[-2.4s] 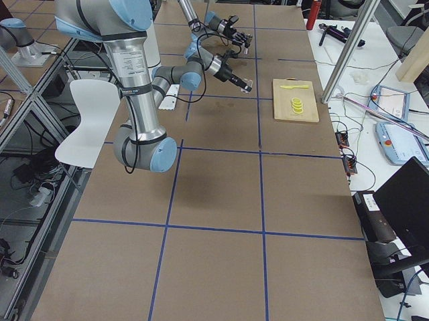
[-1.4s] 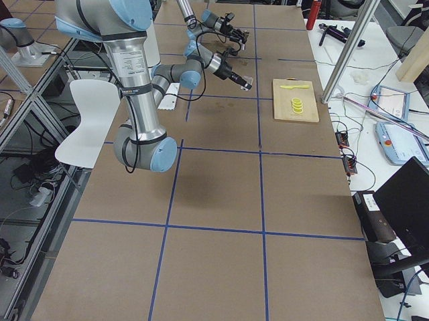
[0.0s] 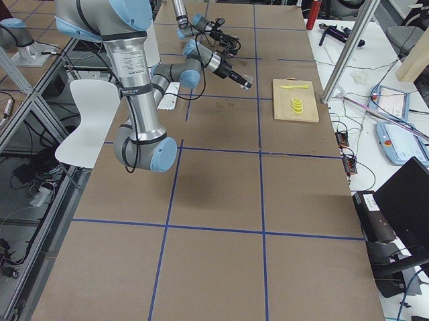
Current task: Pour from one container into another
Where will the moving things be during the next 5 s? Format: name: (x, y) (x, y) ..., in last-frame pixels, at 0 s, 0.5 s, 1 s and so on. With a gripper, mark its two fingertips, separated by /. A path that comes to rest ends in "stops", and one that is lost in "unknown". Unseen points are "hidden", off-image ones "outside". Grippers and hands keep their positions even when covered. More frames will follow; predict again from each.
robot's left gripper: (234, 50)/(233, 51) (234, 50)/(233, 51) (233, 50)/(232, 51) (233, 51)/(231, 52) (232, 51)/(231, 52) (232, 51)/(231, 52) (231, 51)/(230, 53) (231, 51)/(228, 54) (231, 51)/(227, 54) (228, 44)/(222, 49) (221, 40)/(214, 45)

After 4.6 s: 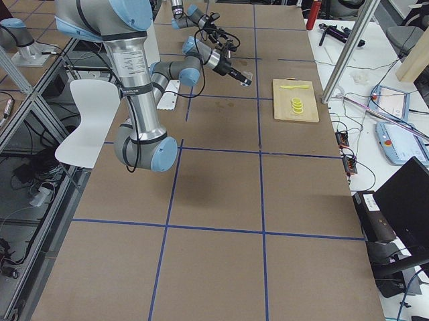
clear glass cup: (247, 79) (246, 83) (245, 91) (242, 110) (237, 126) (230, 140) (227, 144) (226, 147) (224, 150) stops
robot's left gripper: (227, 44)/(221, 48) (220, 39)/(213, 44) (223, 30)/(216, 36) (240, 19)/(235, 25) (250, 11)/(246, 17) (252, 7)/(249, 12) stops
robot's right gripper: (248, 81)/(251, 84) (247, 83)/(250, 86) (246, 92)/(248, 96) (243, 112)/(245, 117) (240, 133)/(241, 139) (233, 141)/(234, 148) (229, 144)/(229, 151) (228, 148)/(228, 155) (228, 148)/(228, 155) (227, 146)/(227, 157) (221, 139)/(222, 154)

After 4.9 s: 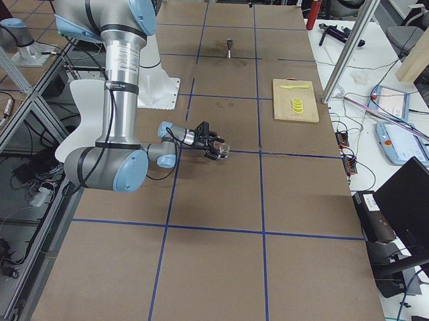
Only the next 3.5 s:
robot's left gripper: (251, 5)/(249, 10) (251, 5)/(249, 10) (252, 5)/(250, 11) outside/(252, 3) outside outside stops
robot's right gripper: (224, 141)/(224, 156) (214, 137)/(215, 153) (225, 151)/(227, 169) (246, 159)/(250, 180) (241, 169)/(246, 191) (239, 178)/(244, 200) (241, 177)/(247, 199) (243, 176)/(247, 198)

